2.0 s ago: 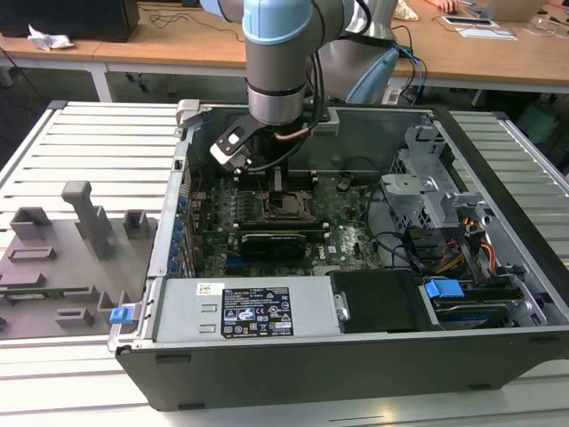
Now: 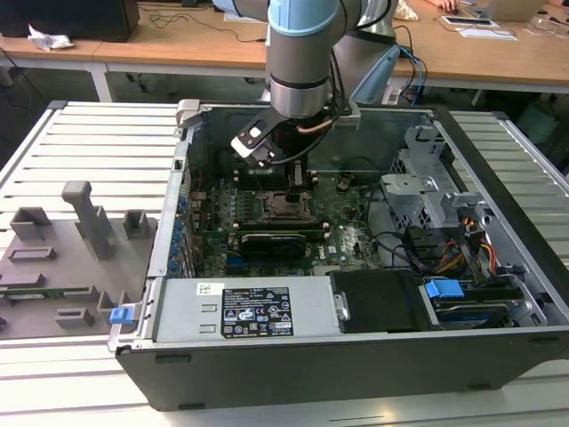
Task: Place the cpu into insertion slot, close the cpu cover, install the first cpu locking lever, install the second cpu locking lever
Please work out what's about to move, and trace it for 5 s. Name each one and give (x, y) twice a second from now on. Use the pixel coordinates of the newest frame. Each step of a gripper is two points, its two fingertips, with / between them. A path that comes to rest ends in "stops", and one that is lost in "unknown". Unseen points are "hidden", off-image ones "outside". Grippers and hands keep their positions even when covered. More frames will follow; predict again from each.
gripper: (292, 202)/(292, 201) (293, 201)/(292, 201) (293, 200)/(293, 200) (293, 197)/(293, 197) (293, 195)/(293, 195) (294, 192)/(294, 192) (294, 189)/(294, 189) (294, 188)/(294, 188) stops

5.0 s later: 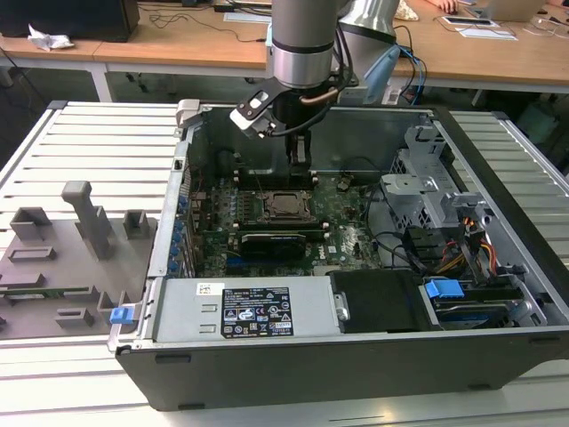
gripper: (295, 184)/(295, 184) (295, 183)/(295, 183) (295, 180)/(295, 180) (296, 174)/(296, 173) (297, 166)/(297, 166) stops

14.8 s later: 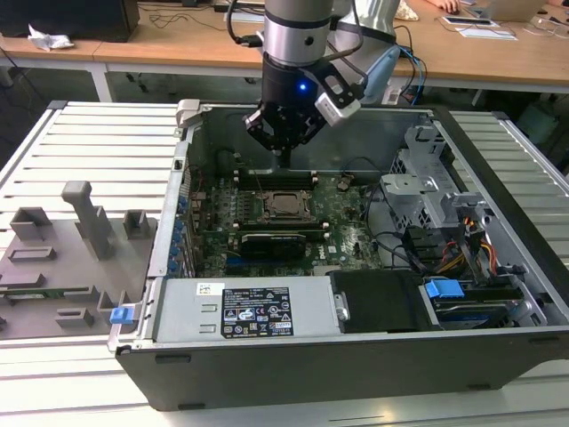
gripper: (283, 166)/(283, 166) (275, 166)/(274, 166) (268, 166)/(267, 167) (263, 167)/(262, 167) (256, 167)/(256, 167) (249, 167)/(249, 167) (245, 167)/(245, 167) (242, 167)/(241, 167) (238, 167)/(238, 167) (235, 167)/(235, 167) (231, 170)/(231, 170)

